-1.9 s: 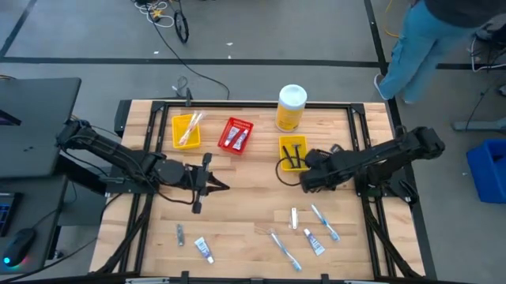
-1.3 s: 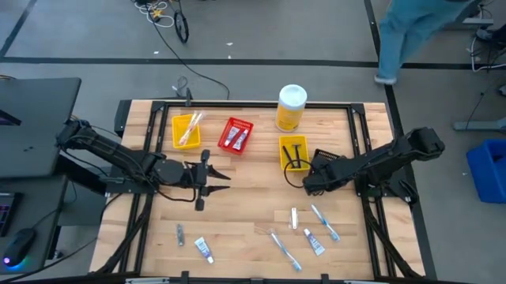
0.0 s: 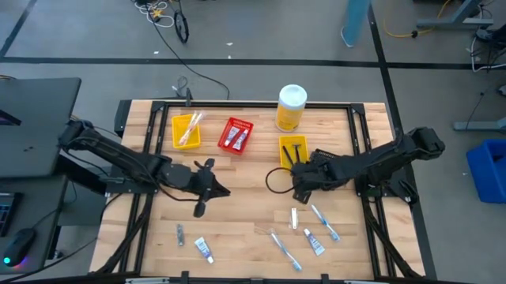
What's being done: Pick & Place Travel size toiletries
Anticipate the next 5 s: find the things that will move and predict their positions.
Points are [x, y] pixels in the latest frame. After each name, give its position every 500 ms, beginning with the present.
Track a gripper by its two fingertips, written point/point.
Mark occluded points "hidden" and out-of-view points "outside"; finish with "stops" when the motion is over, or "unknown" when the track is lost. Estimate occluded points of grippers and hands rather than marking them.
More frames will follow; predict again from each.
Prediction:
blue and white wrapped toothbrush: [325, 222] [325, 222] [325, 222] [325, 222] [325, 222] [318, 222] [288, 210] [264, 195] [257, 186] [257, 182] [256, 181]
robot's left gripper: [230, 193]/[229, 195] [234, 195]/[233, 202] [232, 184]/[232, 192] [228, 182]/[229, 189] [228, 184]/[229, 191] [228, 181]/[229, 189] [235, 189]/[236, 197] [252, 191]/[253, 199] [257, 181]/[258, 189] [259, 178]/[260, 184] [258, 181]/[259, 183]
robot's right gripper: [296, 182]/[300, 172] [290, 206]/[292, 193] [313, 219]/[317, 208] [317, 217]/[321, 207] [318, 220]/[323, 212] [313, 218]/[314, 216] [283, 203]/[283, 203] [256, 188]/[256, 187] [252, 182]/[252, 180] [252, 178]/[252, 177] [253, 179]/[253, 173]

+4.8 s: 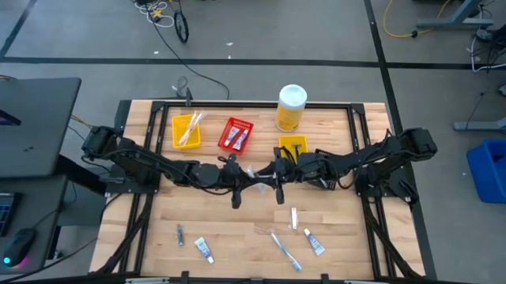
blue and white wrapped toothbrush: [257, 181] [243, 172] [204, 140] [189, 129] stops
robot's left gripper: [259, 180]/[259, 181] [253, 181]/[254, 183] [206, 144]/[207, 145] [188, 124]/[189, 125] [187, 127]/[188, 128] [182, 126]/[187, 129] [179, 120]/[185, 123] [198, 131]/[202, 134] [213, 168]/[216, 172] [206, 206]/[210, 210] [208, 231]/[210, 238]
robot's right gripper: [252, 178]/[252, 174] [260, 177]/[261, 168] [267, 179]/[267, 167] [268, 181]/[267, 169] [268, 181]/[268, 169] [269, 181]/[268, 170] [269, 181]/[268, 170] [271, 183]/[270, 171] [274, 189]/[273, 178] [279, 192]/[279, 182] [278, 192]/[278, 182]

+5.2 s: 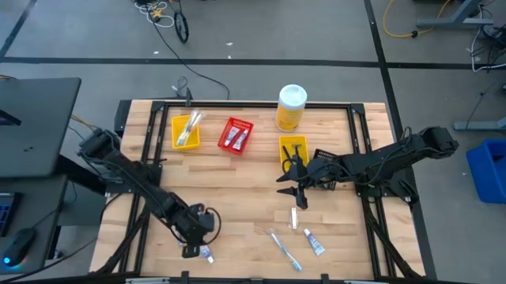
robot's left gripper: [206, 235]/[205, 244] [212, 245]/[207, 256] [208, 248]/[201, 260] [210, 244]/[202, 254] [212, 241]/[205, 252] [212, 241]/[207, 251] [212, 241]/[209, 248] [218, 238]/[216, 245] [226, 225]/[225, 231] [231, 180]/[233, 186] [234, 138]/[238, 143]

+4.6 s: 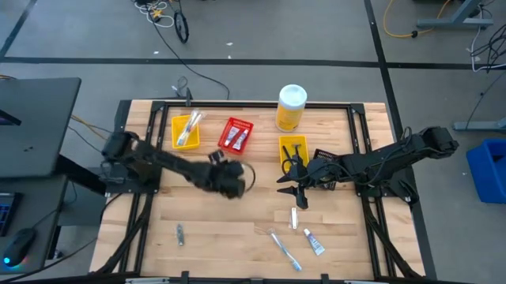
robot's left gripper: [232, 167]/[235, 173] [239, 135]/[243, 139] [236, 134]/[240, 138] [235, 134]/[240, 139] [239, 130]/[245, 136] [241, 141]/[247, 149] [234, 155]/[241, 163] [233, 163]/[239, 172] stops
robot's right gripper: [278, 191]/[277, 182] [277, 190]/[277, 182] [277, 190]/[277, 182] [279, 192]/[279, 182] [284, 200]/[283, 189] [295, 213]/[295, 203] [305, 222]/[308, 215] [311, 236]/[314, 228] [303, 227]/[308, 217] [290, 215]/[297, 208] [291, 212]/[295, 208]

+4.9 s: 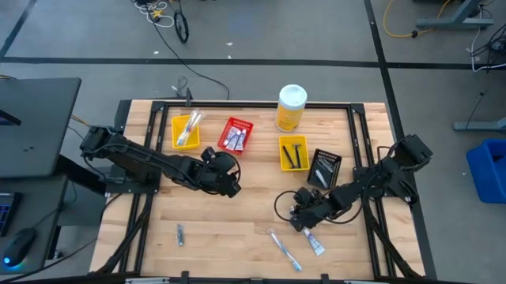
silver nail clipper: [293, 217] hidden hidden hidden hidden [321, 179] stops
robot's left gripper: [233, 162]/[239, 170] [233, 163]/[239, 171] [233, 163]/[239, 172] [234, 163]/[240, 172] [234, 164]/[240, 173] [238, 171]/[243, 179] [240, 178]/[245, 188] [242, 185]/[246, 195] [242, 186]/[246, 195] [243, 188]/[247, 198] [245, 190]/[249, 199]
robot's right gripper: [290, 212]/[295, 207] [292, 211]/[294, 209] [300, 186]/[302, 184] [319, 170]/[321, 169] [317, 176]/[320, 171] [308, 174]/[313, 167] [296, 183]/[298, 175] [292, 209]/[292, 201] [286, 237]/[287, 227] [280, 243]/[283, 234] [277, 244]/[279, 235]

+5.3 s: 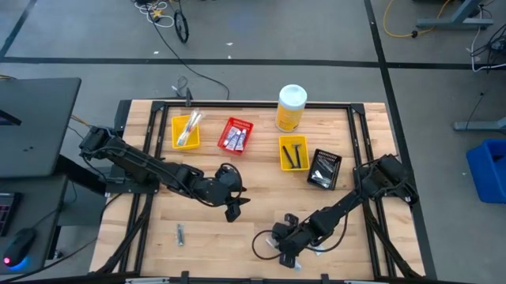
blue and white wrapped toothbrush: [284, 253] [280, 244] [274, 234] [272, 232] [270, 230] [269, 228] [270, 229] [271, 230] [273, 231] [270, 226] [264, 217]
robot's left gripper: [246, 190]/[250, 200] [246, 191]/[250, 201] [243, 191]/[244, 202] [261, 209]/[259, 220] [264, 207]/[261, 221] [261, 209]/[259, 222] [258, 214]/[256, 223] [259, 212]/[257, 223] stops
robot's right gripper: [275, 246]/[276, 240] [276, 239]/[276, 239] [270, 227]/[270, 227] [270, 225]/[270, 225] [269, 225]/[269, 225] [264, 222]/[264, 222] [262, 220]/[262, 220] [270, 230]/[269, 225] [272, 231]/[272, 222] [272, 221]/[272, 220] [266, 215]/[266, 214]

